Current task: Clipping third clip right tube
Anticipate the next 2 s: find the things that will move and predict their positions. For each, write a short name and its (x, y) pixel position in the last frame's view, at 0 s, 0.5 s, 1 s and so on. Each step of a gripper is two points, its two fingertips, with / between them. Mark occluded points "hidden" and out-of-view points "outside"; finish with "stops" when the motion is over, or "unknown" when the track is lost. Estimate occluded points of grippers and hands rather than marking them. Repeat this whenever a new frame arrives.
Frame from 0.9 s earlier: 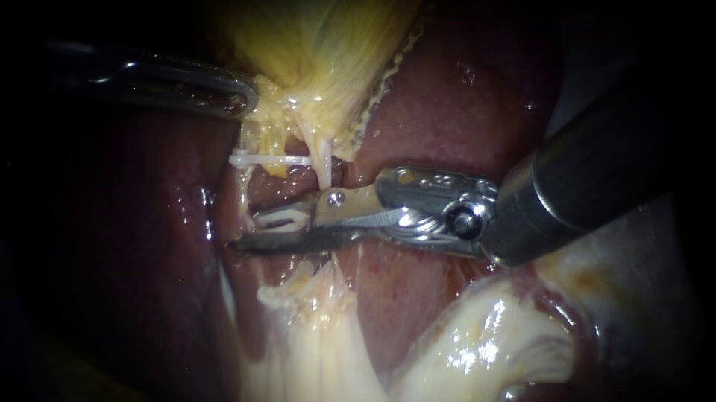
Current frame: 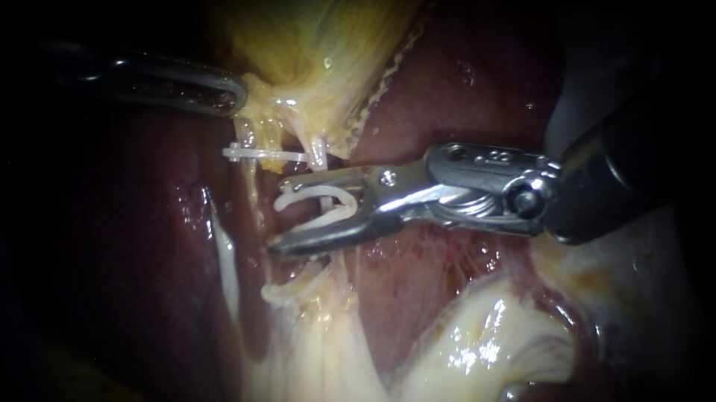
white surgical clip: (315, 210) (338, 198) (360, 187) (321, 199) (314, 184)
right gripper: (280, 185)/(268, 249) (304, 175)/(295, 235) (328, 164)/(321, 221) (284, 181)/(286, 231) (270, 170)/(276, 215)

